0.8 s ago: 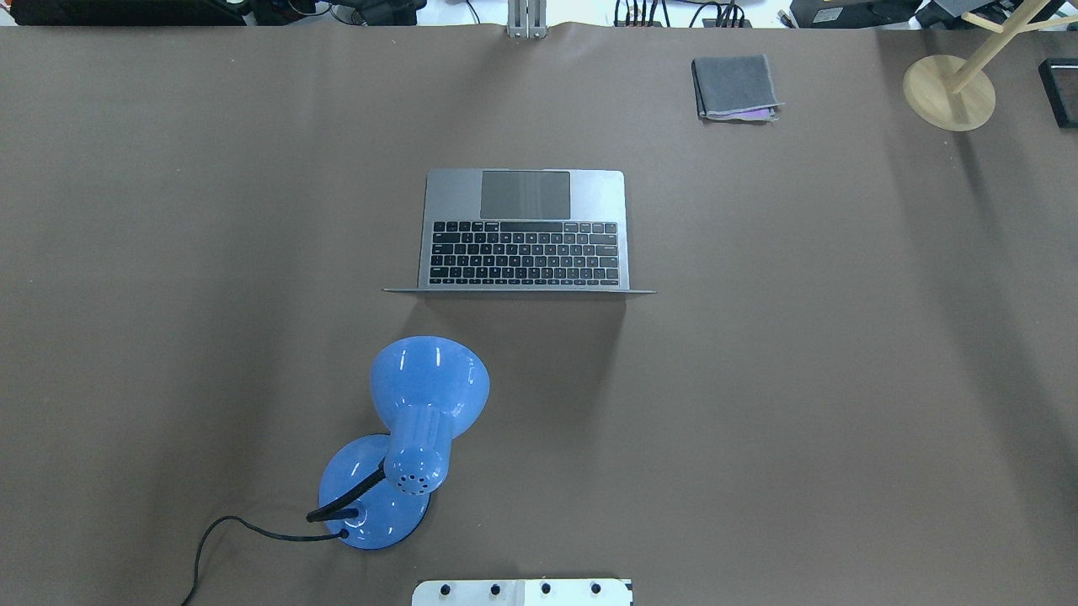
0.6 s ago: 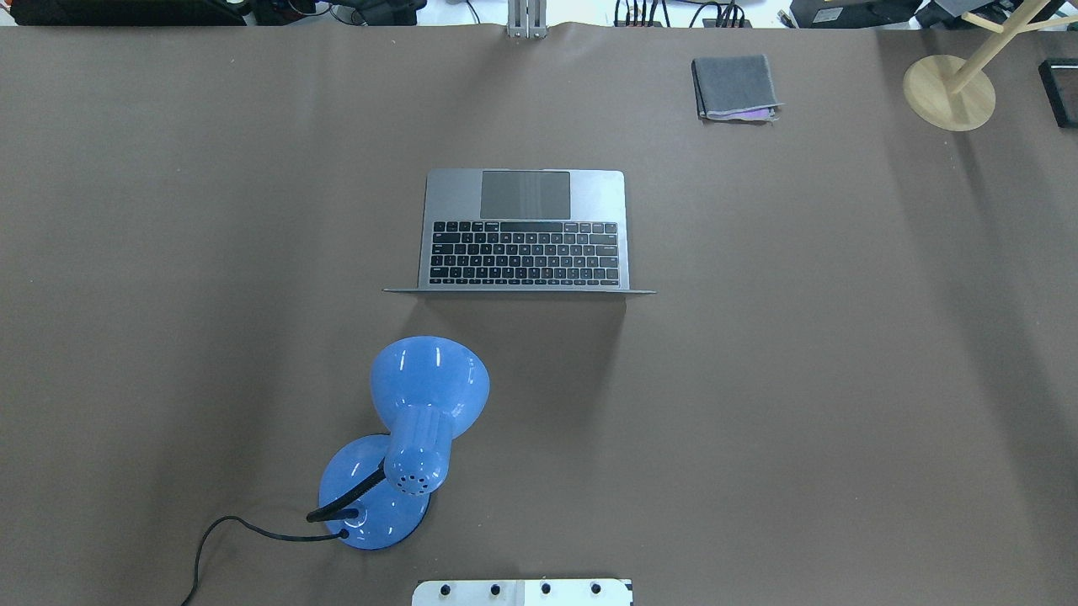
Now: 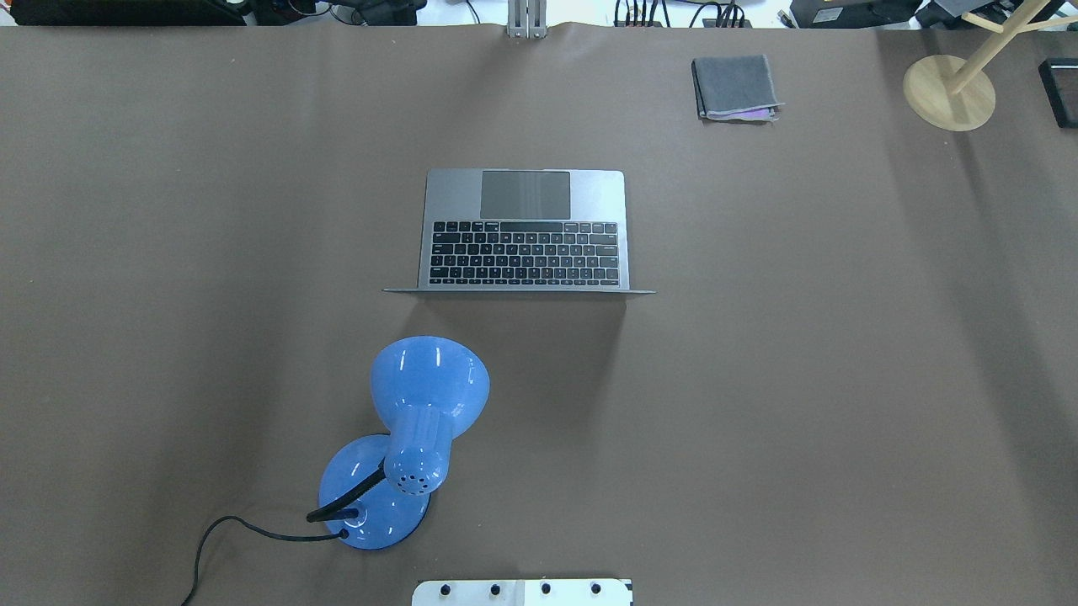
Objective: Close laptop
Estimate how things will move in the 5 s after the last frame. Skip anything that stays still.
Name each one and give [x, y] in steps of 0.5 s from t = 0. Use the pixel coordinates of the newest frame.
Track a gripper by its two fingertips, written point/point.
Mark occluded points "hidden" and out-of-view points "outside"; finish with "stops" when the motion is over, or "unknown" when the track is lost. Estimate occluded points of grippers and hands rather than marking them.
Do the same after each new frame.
robot's left gripper: outside outside outside outside [51, 268]/[87, 263] [257, 316]/[257, 316] [328, 342]/[328, 342] [380, 342]/[380, 342] [403, 322]/[403, 322] [412, 280]/[412, 280] [411, 227]/[411, 227]
robot's right gripper: outside outside outside outside [932, 311]/[974, 310] [755, 370]/[755, 370] [657, 376]/[657, 376] [637, 349]/[637, 349] [627, 319]/[627, 319] [622, 284]/[622, 284] [611, 220]/[611, 220]

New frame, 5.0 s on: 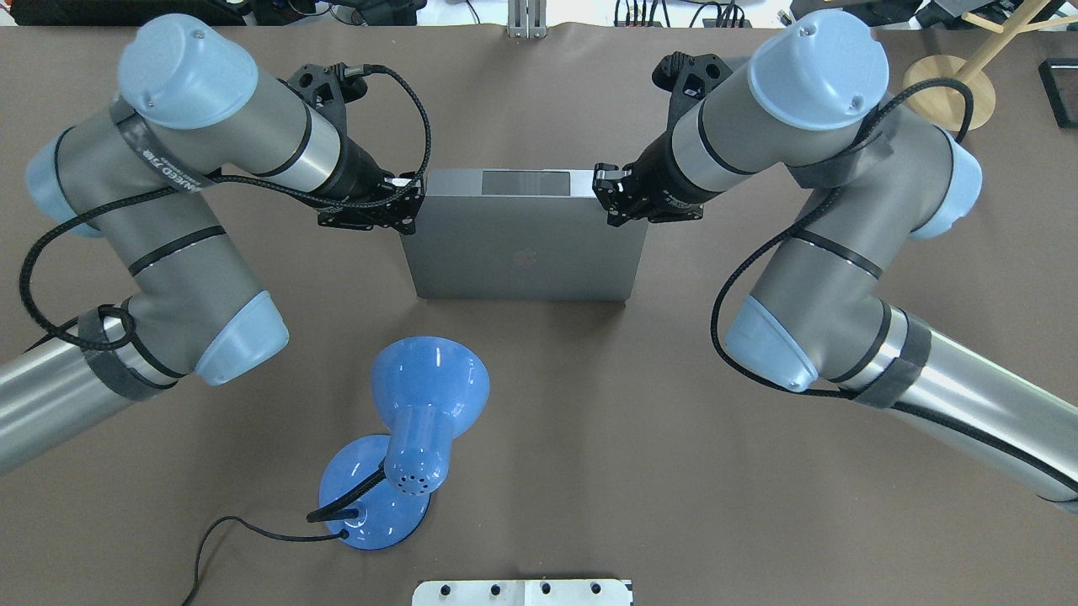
robot's left gripper: [411, 226]/[411, 226] [429, 200]/[429, 200] [431, 188]/[431, 188] [435, 182]/[435, 182] [427, 168]/[427, 168] [258, 158]/[296, 153] [14, 158]/[79, 170] outside outside outside outside
robot's right gripper: [611, 219]/[611, 219] [591, 171]/[591, 171] [590, 166]/[590, 166] [588, 175]/[588, 175] [592, 184]/[592, 184] [703, 148]/[715, 151] [862, 136]/[913, 146] [1032, 205]/outside outside outside outside

